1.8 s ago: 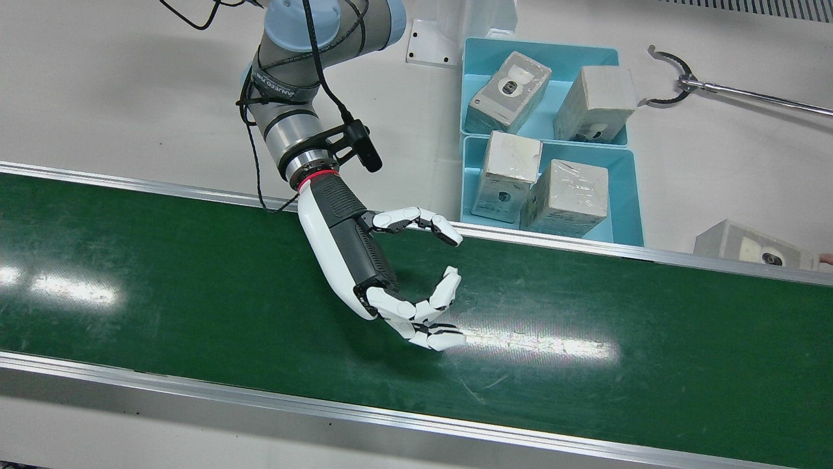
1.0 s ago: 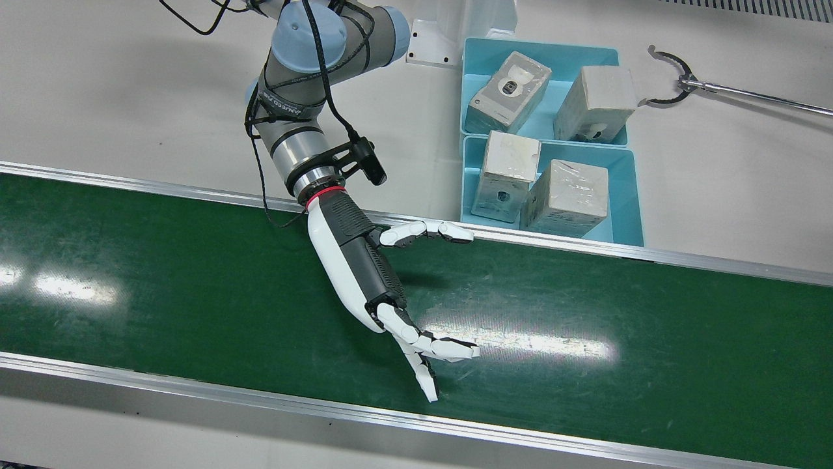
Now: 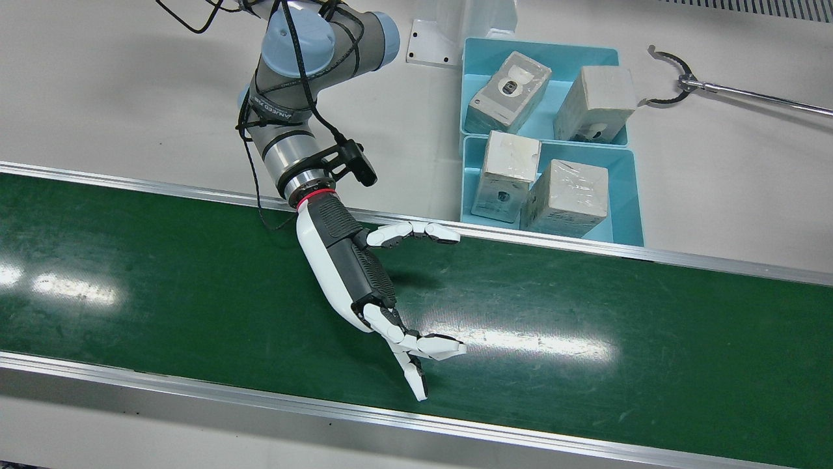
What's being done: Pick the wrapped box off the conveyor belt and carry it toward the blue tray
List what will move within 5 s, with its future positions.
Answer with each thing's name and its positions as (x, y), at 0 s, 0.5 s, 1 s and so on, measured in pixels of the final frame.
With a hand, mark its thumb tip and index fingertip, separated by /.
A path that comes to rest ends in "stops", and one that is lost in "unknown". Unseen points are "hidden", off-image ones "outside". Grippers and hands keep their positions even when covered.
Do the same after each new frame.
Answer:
plastic-wrapped white box: hidden hidden hidden hidden hidden hidden (831, 365) (825, 360) (819, 355) (813, 350) (794, 347)
white five-fingered robot hand: (459, 238)/(465, 348) (453, 231)/(461, 339) (438, 235)/(444, 341) (423, 243)/(423, 354) (424, 236)/(421, 358) (425, 234)/(422, 359) (427, 236)/(424, 357) (427, 236)/(425, 357) (428, 237)/(425, 357) (428, 236)/(426, 357) (431, 222)/(431, 354)

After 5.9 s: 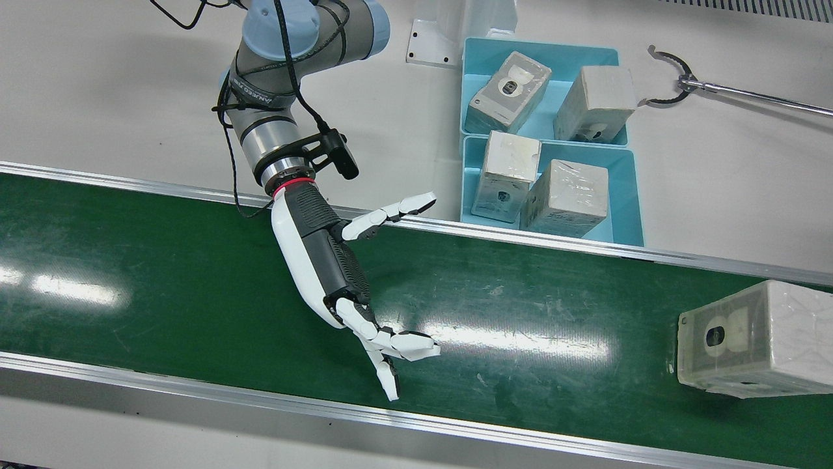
plastic-wrapped white box: (763, 341) (738, 337) (713, 333) (689, 330) (665, 326) (641, 323) (612, 319) (582, 315) (553, 311) (529, 308) (505, 304)
white five-fingered robot hand: (435, 198)/(440, 349) (443, 221)/(445, 354) (452, 244)/(450, 360) (458, 239)/(457, 356) (464, 235)/(464, 352) (470, 231)/(471, 348) stops

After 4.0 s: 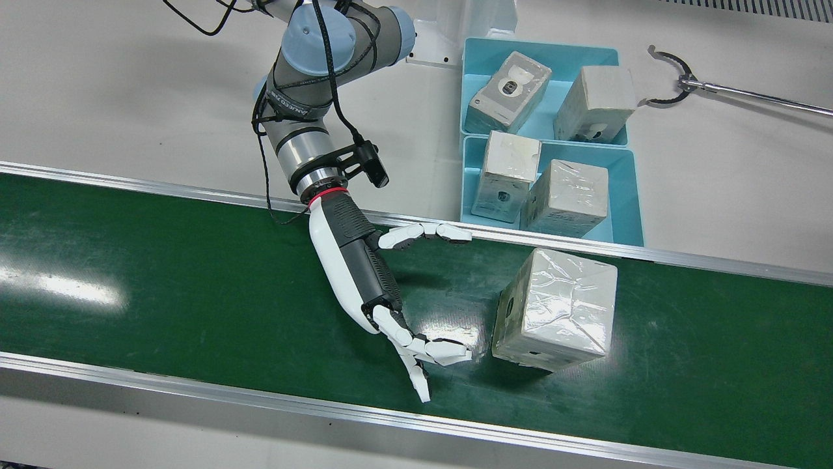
plastic-wrapped white box: (554, 311) (530, 308) (506, 304) (483, 300) (468, 294) (463, 284) (460, 271) (507, 208) (554, 145) (583, 106) (585, 104)
white five-fingered robot hand: (471, 236)/(470, 354) (471, 236)/(470, 354) (471, 236)/(470, 354) (471, 236)/(470, 354) (469, 235)/(469, 345) (464, 233)/(467, 324) (461, 230)/(466, 301) (497, 171)/(514, 238) (533, 112)/(562, 175) (558, 75)/(600, 140) (563, 72)/(610, 143)

